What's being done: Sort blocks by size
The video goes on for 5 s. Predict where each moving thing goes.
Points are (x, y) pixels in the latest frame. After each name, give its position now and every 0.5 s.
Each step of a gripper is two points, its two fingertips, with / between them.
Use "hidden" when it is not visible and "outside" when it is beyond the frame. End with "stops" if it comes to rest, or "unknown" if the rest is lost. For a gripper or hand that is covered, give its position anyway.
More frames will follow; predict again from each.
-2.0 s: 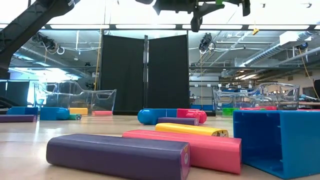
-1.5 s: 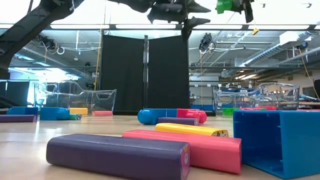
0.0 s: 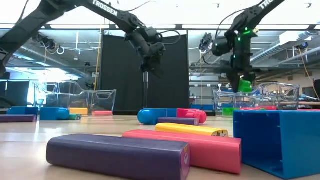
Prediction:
green toy block: (245, 87) (248, 95) (252, 103) stops
long purple block: (177, 122) (177, 122) (177, 122) (177, 122) (177, 122) (177, 122) (178, 122) (178, 122) (178, 108) (182, 71) (135, 80)
robot's left gripper: (161, 77)/(163, 74) (152, 66)/(155, 64) (147, 59)/(151, 57) (152, 50)/(155, 48) (163, 48)/(162, 45) (177, 87)/(174, 88) (177, 117)/(173, 119) (176, 125)/(173, 126) (176, 125)/(174, 125) (180, 72)/(179, 70) (124, 72)/(125, 72)
robot's right gripper: (236, 95)/(244, 95) (244, 106)/(253, 107) (243, 105)/(254, 106) (246, 76)/(258, 79) (254, 45)/(264, 53) (259, 43)/(269, 52) stops

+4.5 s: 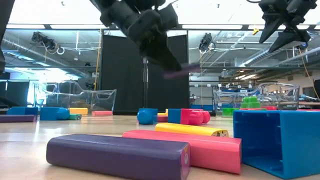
long purple block: (182, 71) (135, 80) (89, 89) (84, 107) (82, 113) stops
robot's left gripper: (180, 72)/(179, 70) (124, 72)/(125, 72) (91, 92)/(93, 93) (82, 104)/(86, 105) (90, 100)/(95, 101) (111, 77)/(115, 77) (129, 58)/(133, 55) (131, 40)/(135, 33) (125, 25)/(127, 14) (133, 16)/(134, 4) (133, 15)/(135, 3)
robot's right gripper: (260, 43)/(269, 52) (258, 43)/(268, 52) (254, 41)/(264, 50) (254, 41)/(264, 50) (254, 41)/(265, 50) (253, 45)/(264, 52) (266, 43)/(273, 50) (303, 47)/(306, 54) outside outside outside

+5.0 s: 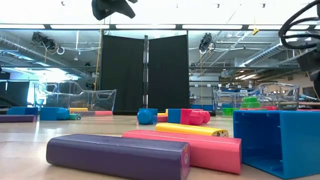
green toy block: (250, 103) (250, 103) (250, 103) (250, 103) (250, 103) (249, 103) (251, 109) stops
green toy block: hidden hidden hidden (307, 40) (276, 48) (270, 78) (271, 100) (267, 103) (264, 105) stops
clear plastic bin: (256, 100) (256, 100) (256, 100) (256, 100) (256, 100) (256, 100) (250, 100) stops
robot's left gripper: (133, 15)/(135, 3) (135, 14)/(137, 1) (141, 9)/outside (145, 20)/(145, 12) (144, 37)/(144, 33) (128, 49)/(128, 46) (123, 51)/(123, 49) (124, 49)/(124, 47) (125, 49)/(124, 47) (127, 41)/(128, 39) (122, 28)/(124, 23)
robot's right gripper: outside outside outside (303, 37)/(303, 38) (258, 53)/(259, 53) (251, 85)/(252, 85) (260, 104)/(262, 104) (254, 95)/(259, 96) (252, 89)/(259, 91) (260, 79)/(265, 80) (283, 70)/(285, 70)

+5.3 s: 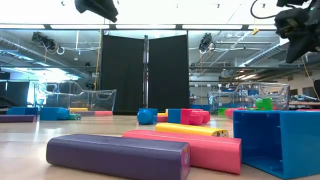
robot's left gripper: (116, 21)/(118, 16) (22, 38)/(29, 35) outside outside outside outside outside outside outside outside outside
robot's right gripper: (289, 63)/(289, 63) (280, 58)/(280, 58) (271, 60)/(271, 60) stops

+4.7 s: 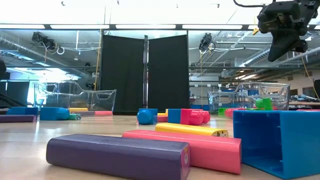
red toy block: hidden hidden hidden hidden hidden (159, 39) (169, 32) (183, 23) (197, 12) (211, 1) (220, 3)
robot's left gripper: outside outside outside (44, 106)/(58, 102) (142, 54)/(148, 49) (161, 41)/(164, 37) (176, 34)/(178, 30) (186, 20)/(187, 14) outside outside outside
robot's right gripper: (270, 61)/(271, 61) (270, 61)/(270, 61) (270, 61)/(270, 61) (270, 60)/(271, 62) (264, 53)/(266, 56) (263, 39)/(268, 46) (235, 47)/(239, 52) (215, 22)/(224, 39) (210, 1)/(213, 23) outside/(204, 15) (204, 3)/(205, 15)

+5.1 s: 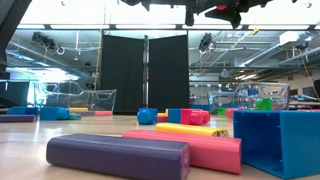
red toy block: (222, 3) (222, 1) (223, 2) (226, 2) (243, 1) (273, 1) hidden hidden hidden hidden hidden
robot's left gripper: outside outside (223, 2)/outside (223, 3)/outside (220, 0)/outside outside (193, 8)/outside (130, 9)/outside outside stops
robot's right gripper: (205, 5)/(205, 15) (206, 4)/(206, 11) (207, 5)/(207, 12) (208, 8)/(208, 15) (225, 6)/(225, 13) (270, 4)/(267, 12) outside outside outside outside outside

